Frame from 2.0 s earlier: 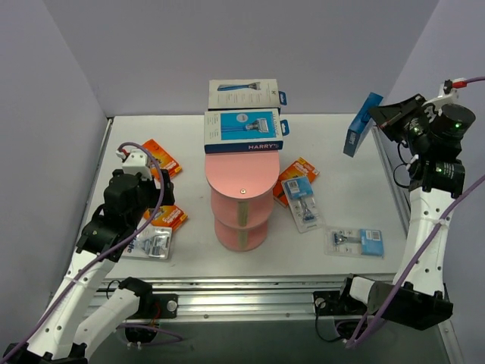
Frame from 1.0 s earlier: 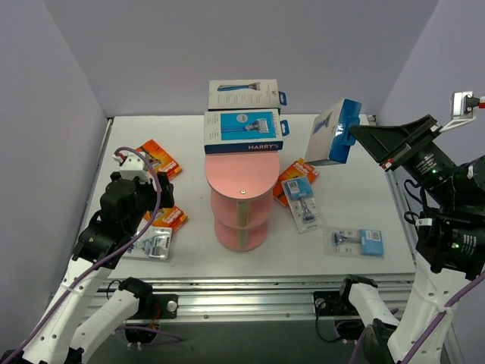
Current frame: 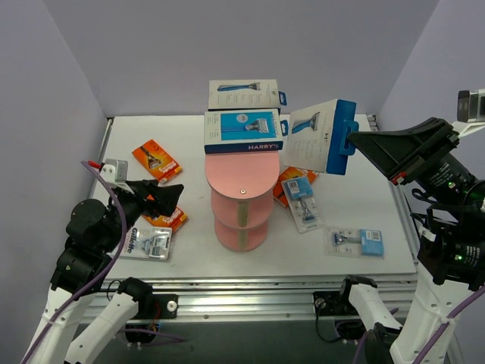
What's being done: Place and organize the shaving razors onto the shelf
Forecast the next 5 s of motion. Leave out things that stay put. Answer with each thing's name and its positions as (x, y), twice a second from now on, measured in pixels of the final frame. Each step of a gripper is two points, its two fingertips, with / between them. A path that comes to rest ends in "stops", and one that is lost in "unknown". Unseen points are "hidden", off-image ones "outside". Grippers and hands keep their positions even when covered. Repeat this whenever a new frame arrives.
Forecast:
white and blue Harry's razor box: (320, 136) (322, 113) (325, 85) (332, 64) (335, 50) (348, 96) (319, 144) (348, 154) (346, 140) (334, 133) (321, 127)
robot's left gripper: (158, 179)/(182, 184) (173, 158)/(192, 167) (186, 141)/(202, 151) (182, 136)/(200, 148) (181, 136)/(202, 146) (179, 138)/(201, 149) (182, 151)/(203, 161) (179, 163)/(200, 173) (180, 171)/(200, 180) stops
robot's right gripper: (350, 130)/(350, 130) (356, 100)/(355, 100) (363, 69)/(362, 69) (362, 36)/(361, 38) (361, 23)/(361, 24) (360, 73)/(362, 75) (332, 127)/(336, 128) (349, 135)/(353, 136) (350, 127)/(354, 128) (340, 125)/(342, 125) (343, 117)/(345, 117)

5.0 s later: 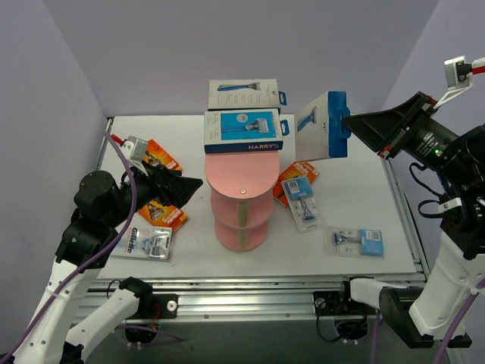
white and blue Harry's razor box: (321, 127) (321, 130) (312, 129) (308, 130) (304, 113) (298, 136) (297, 76) (281, 72) (233, 105) (206, 141) (201, 164)
robot's left gripper: (181, 172)/(201, 179) (184, 170)/(203, 177) (189, 166)/(206, 172) (191, 163)/(208, 168) (193, 162)/(210, 168) (192, 158)/(210, 164) (184, 150)/(206, 158) (185, 145)/(208, 153) (184, 144)/(208, 152) (174, 150)/(199, 157) (160, 154)/(185, 158)
robot's right gripper: (343, 118)/(344, 117) (346, 120)/(347, 119) (340, 118)/(340, 117) (340, 118)/(340, 118) (349, 100)/(347, 100) (334, 124)/(332, 124) (340, 67)/(340, 65) (284, 59)/(285, 59) (232, 98)/(234, 96) (200, 141)/(203, 137) (199, 159)/(202, 156)

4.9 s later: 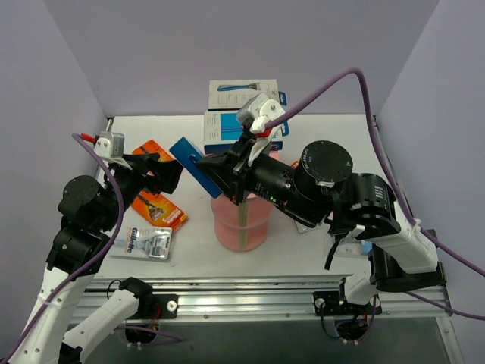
white and blue Harry's razor box: (197, 167) (218, 154) (229, 155) (236, 159) (238, 164) (235, 189) (238, 192) (238, 182) (237, 175) (239, 170) (242, 166)
robot's left gripper: (160, 153)/(184, 158) (162, 154)/(186, 158) (162, 154)/(186, 158) (162, 154)/(186, 158) (164, 154)/(188, 158) (164, 154)/(188, 159) (165, 155)/(188, 160) (169, 157)/(192, 162) (179, 160)/(201, 167) (190, 161)/(203, 166) (197, 159)/(207, 163)
robot's right gripper: (195, 162)/(199, 158) (221, 146)/(225, 144) (249, 151)/(252, 150) (258, 157)/(261, 157) (271, 167)/(275, 167) (268, 184)/(271, 184) (283, 182)/(286, 182) (276, 178)/(280, 179) (284, 166)/(287, 167) (286, 162)/(289, 163) (286, 159)/(289, 160)

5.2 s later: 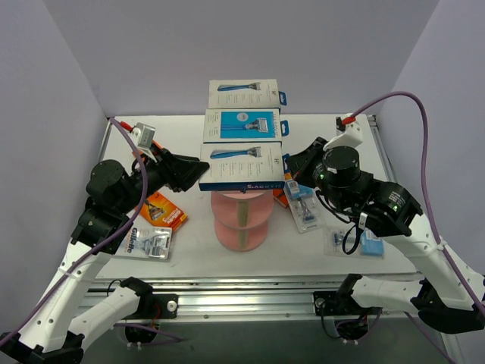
robot's left gripper: (199, 158)/(208, 163) (201, 158)/(210, 162) (202, 157)/(212, 161) (198, 157)/(215, 163) (189, 153)/(209, 159) (169, 151)/(191, 155) (159, 161)/(184, 161) (171, 193)/(189, 186) (192, 190)/(204, 181) (207, 190)/(217, 183) (213, 183)/(216, 180)
robot's right gripper: (286, 158)/(289, 159) (288, 156)/(290, 157) (289, 155)/(292, 156) (287, 154)/(296, 158) (288, 154)/(301, 159) (302, 144)/(318, 152) (342, 123)/(356, 135) (313, 163)/(320, 173) (279, 169)/(286, 177) (269, 172)/(276, 179) (266, 174)/(269, 177)

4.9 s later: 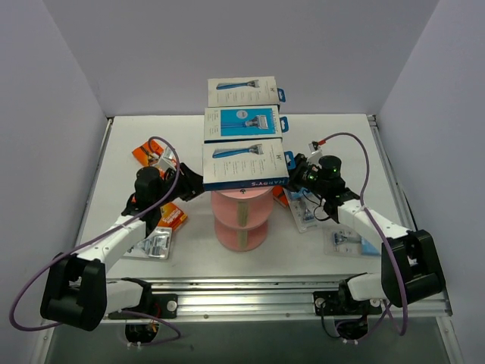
clear and blue razor blister pack: (302, 204) (302, 204) (302, 204) (302, 204) (302, 204) (302, 204) (302, 204) (302, 204) (303, 204) (303, 204) (302, 191)
robot's left gripper: (211, 184)/(215, 181) (214, 181)/(216, 180) (214, 176)/(216, 174) (211, 175)/(216, 171) (202, 173)/(213, 166) (169, 166)/(185, 158) (160, 173)/(179, 165) stops
robot's right gripper: (267, 174)/(269, 176) (266, 173)/(268, 176) (265, 168)/(267, 171) (265, 166)/(267, 169) (276, 160)/(282, 168) (307, 173)/(312, 178) (302, 199)/(310, 201) (305, 209)/(315, 212) (302, 209)/(314, 211) (301, 208)/(305, 208) (299, 192)/(303, 193)

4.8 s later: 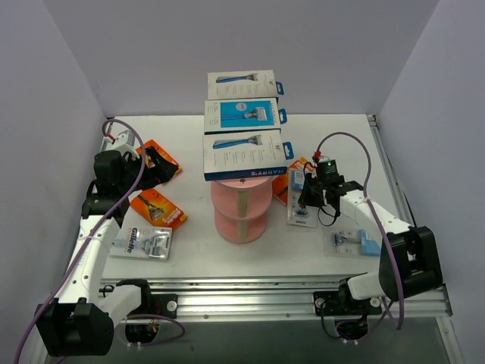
clear and blue razor blister pack: (303, 198) (299, 181) (288, 179) (278, 178) (271, 178) (265, 180) (258, 186) stops
robot's right gripper: (299, 201)/(304, 202) (296, 184)/(300, 185) (286, 183)/(290, 183) (276, 181)/(280, 181) (270, 181)/(274, 181) (266, 181)/(269, 181) (260, 182)/(265, 182) (260, 181)/(267, 181) (283, 167)/(291, 170) (292, 187)/(299, 192) (287, 206)/(293, 212)

